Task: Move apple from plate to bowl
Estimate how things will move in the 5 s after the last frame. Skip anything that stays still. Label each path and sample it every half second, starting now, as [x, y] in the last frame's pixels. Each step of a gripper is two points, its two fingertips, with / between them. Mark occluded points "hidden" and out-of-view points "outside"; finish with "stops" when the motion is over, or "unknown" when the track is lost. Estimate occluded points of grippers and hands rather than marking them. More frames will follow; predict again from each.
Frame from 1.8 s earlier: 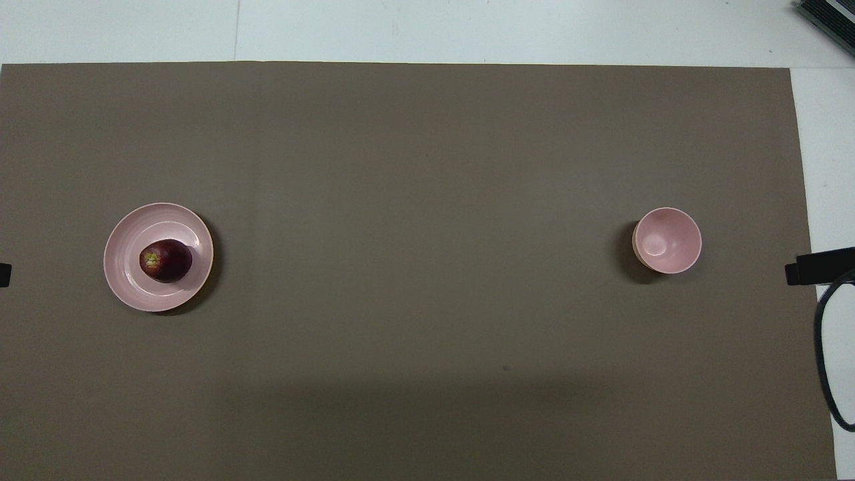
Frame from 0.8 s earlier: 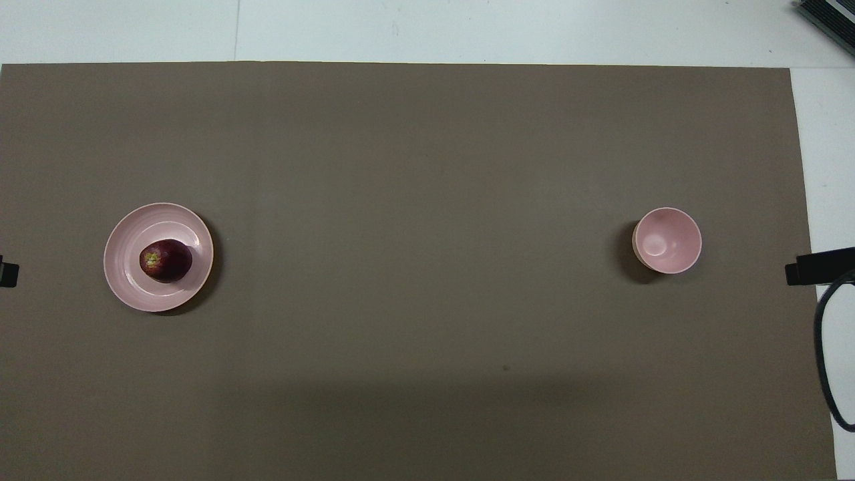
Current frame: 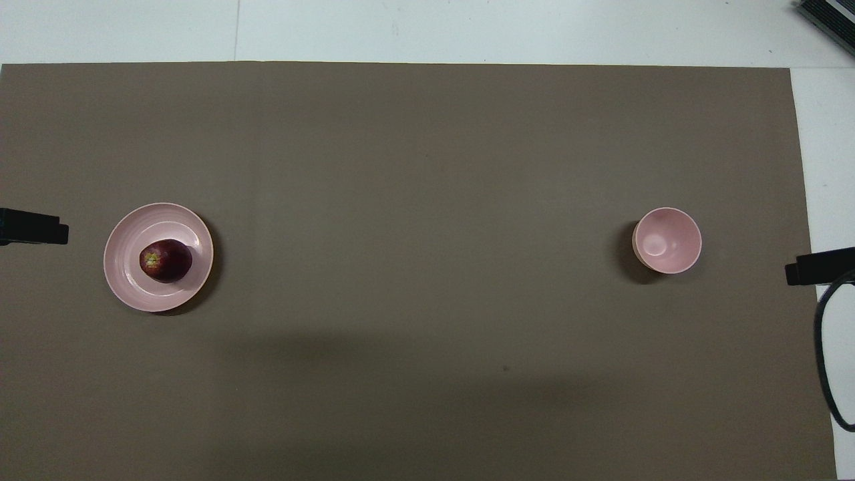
dark red apple: [166, 261] [166, 261] [166, 261] [166, 261] [166, 261] [166, 259] [169, 252] [228, 244] [332, 254] [406, 245] [460, 244]
robot's left gripper: [58, 233]/outside [98, 245]/[27, 241] [110, 242]/[42, 238] [154, 240]/[96, 237] [180, 245]/[129, 243] [178, 255]/[140, 254] [182, 246]/[144, 244] [239, 238]/[204, 238] [346, 245]/[313, 252] [420, 233]/[390, 246] [473, 232]/[443, 248]
robot's right gripper: outside/[795, 275] outside/[795, 275] outside/[795, 275] outside/[795, 275] outside/[796, 274] outside/[796, 274] outside/[796, 275] outside/[780, 279] [763, 301]/[699, 283] [692, 321]/[639, 277] [631, 295]/[594, 236]

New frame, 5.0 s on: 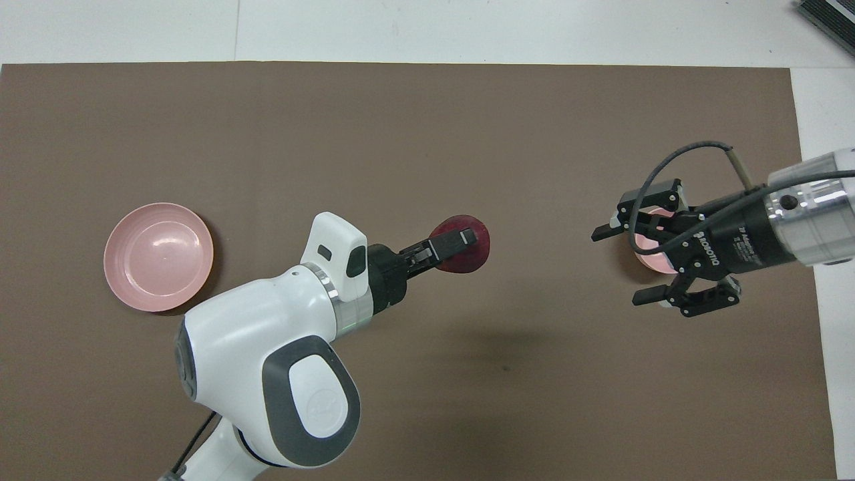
dark red apple: [460, 244] [497, 250] [519, 254] [521, 257] [522, 257] [523, 259] [523, 259] [522, 259] [522, 260] [542, 261] [603, 260]
robot's left gripper: [473, 232]/[443, 248] [524, 237]/[491, 252] [532, 244]/[497, 258] [534, 246]/[500, 260] [535, 247]/[500, 261] [536, 248]/[502, 262] [536, 249]/[501, 263] [536, 249]/[501, 263] [524, 234]/[480, 254] [483, 209]/[441, 230] [383, 206]/[340, 220]
robot's right gripper: [631, 295]/[594, 236] [594, 282]/[562, 221] [585, 275]/[556, 210] [563, 281]/[532, 218] [550, 285]/[517, 224] [545, 287]/[512, 227] [537, 285]/[508, 233] [537, 285]/[509, 233] [535, 286]/[507, 234] [548, 281]/[519, 231] [619, 273]/[579, 245]

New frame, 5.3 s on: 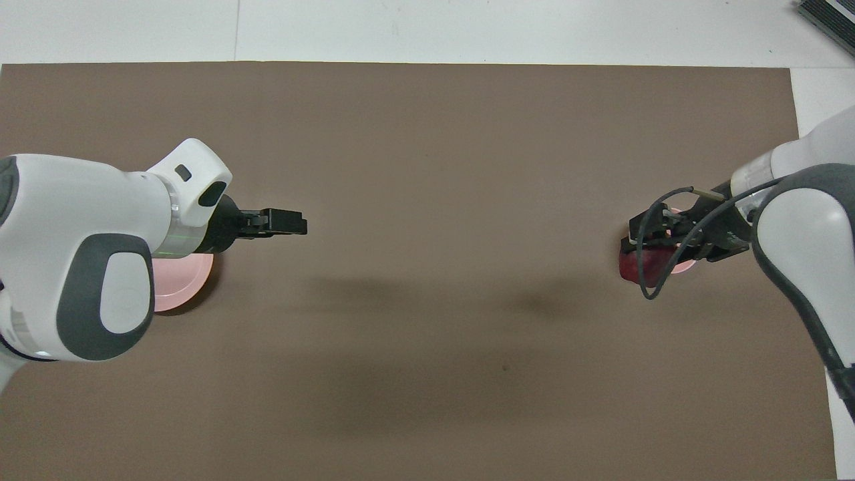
dark red apple: [648, 259] [665, 232] [674, 222] [667, 230] [665, 236] stops
robot's left gripper: [301, 225]/[252, 230] [171, 200]/[109, 200] [55, 210]/outside [42, 246]/outside [27, 263]/outside [18, 263]/outside stops
robot's right gripper: [665, 259]/[623, 247] [692, 221]/[650, 224] [694, 211]/[655, 220] [686, 220]/[649, 229] [685, 225]/[648, 235] stops

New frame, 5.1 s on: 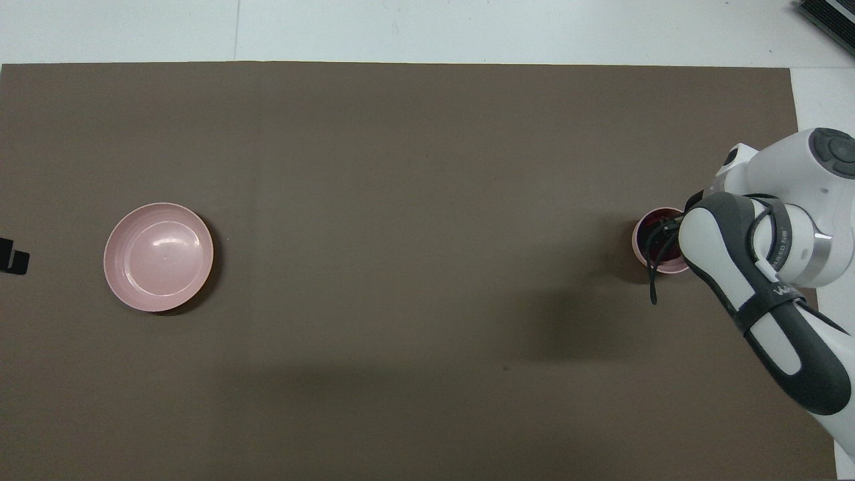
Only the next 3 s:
robot's left gripper: [15, 263]/outside [15, 263]/outside [15, 264]/outside [22, 259]/outside [27, 256]/outside [27, 248]/outside [25, 247]/outside
robot's right gripper: [687, 228]/[644, 239] [695, 216]/[650, 225] [725, 224]/[672, 225] [784, 246]/[719, 239] outside/[788, 253] outside/[801, 257] outside/[808, 260]

